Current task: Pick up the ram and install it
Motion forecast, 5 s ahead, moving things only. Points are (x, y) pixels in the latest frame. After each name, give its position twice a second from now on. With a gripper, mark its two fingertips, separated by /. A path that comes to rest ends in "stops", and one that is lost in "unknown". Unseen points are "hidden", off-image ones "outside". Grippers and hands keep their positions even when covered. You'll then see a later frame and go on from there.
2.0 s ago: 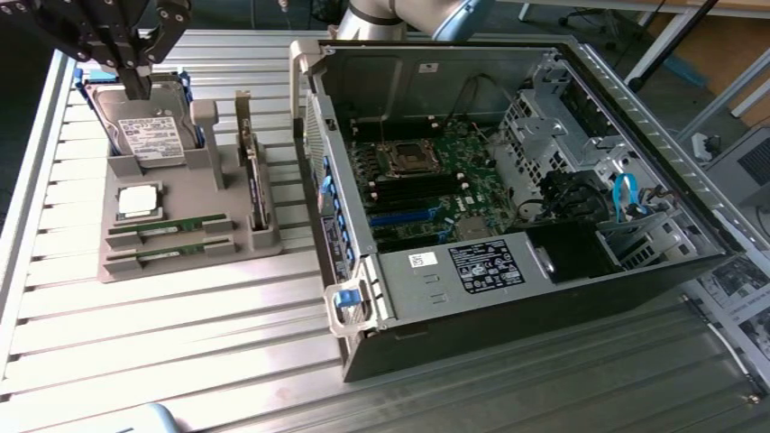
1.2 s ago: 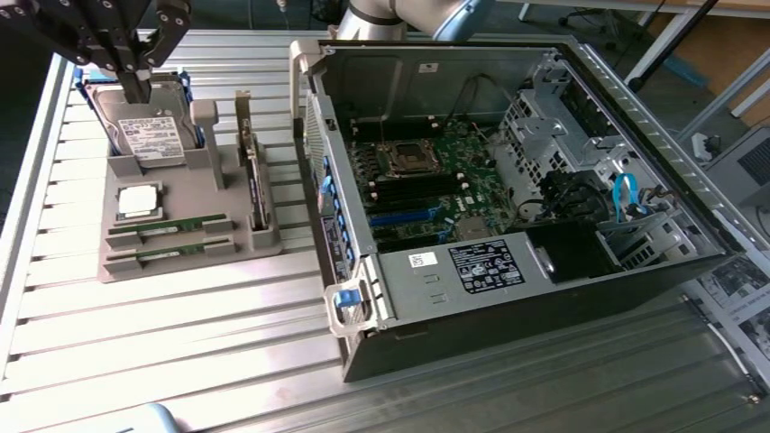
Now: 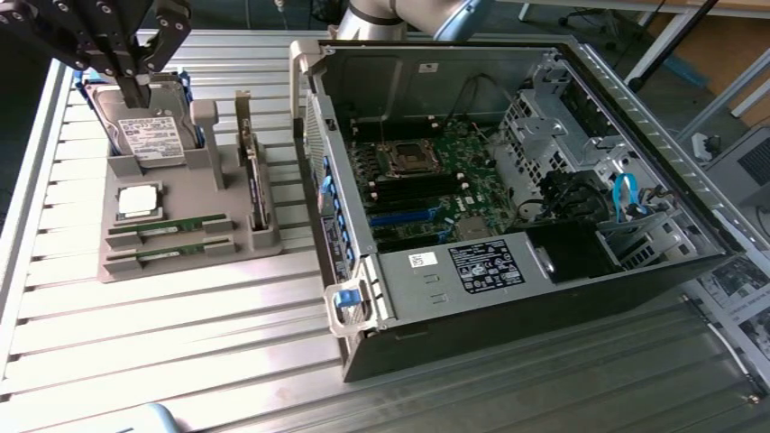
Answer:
gripper: (141, 104)/(140, 104) (141, 106)/(140, 106) (141, 109)/(140, 109) (140, 111)/(140, 111) (140, 113)/(140, 113) (140, 116)/(139, 116) (140, 119)/(139, 119) (140, 123)/(139, 123) (139, 126)/(138, 126) (139, 130)/(138, 130) (139, 134)/(138, 134)

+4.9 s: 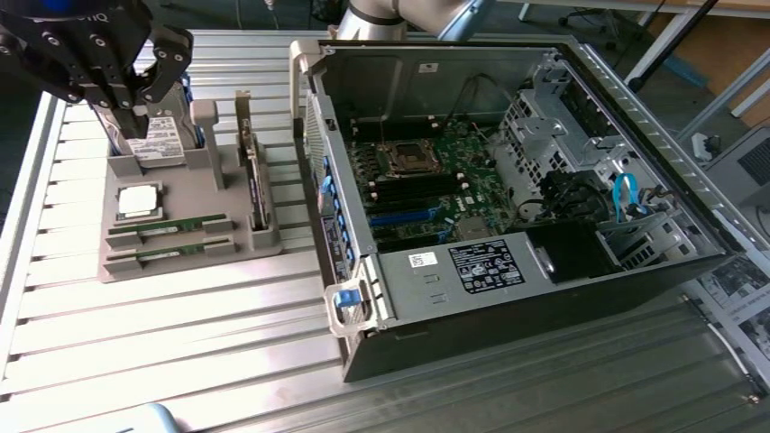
gripper: (139, 133)/(138, 133) (138, 136)/(138, 136) (138, 139)/(137, 139) (138, 142)/(137, 142) (138, 144)/(137, 144) (138, 147)/(137, 147) (137, 149)/(137, 149) (137, 152)/(136, 152) (137, 154)/(136, 154) stops

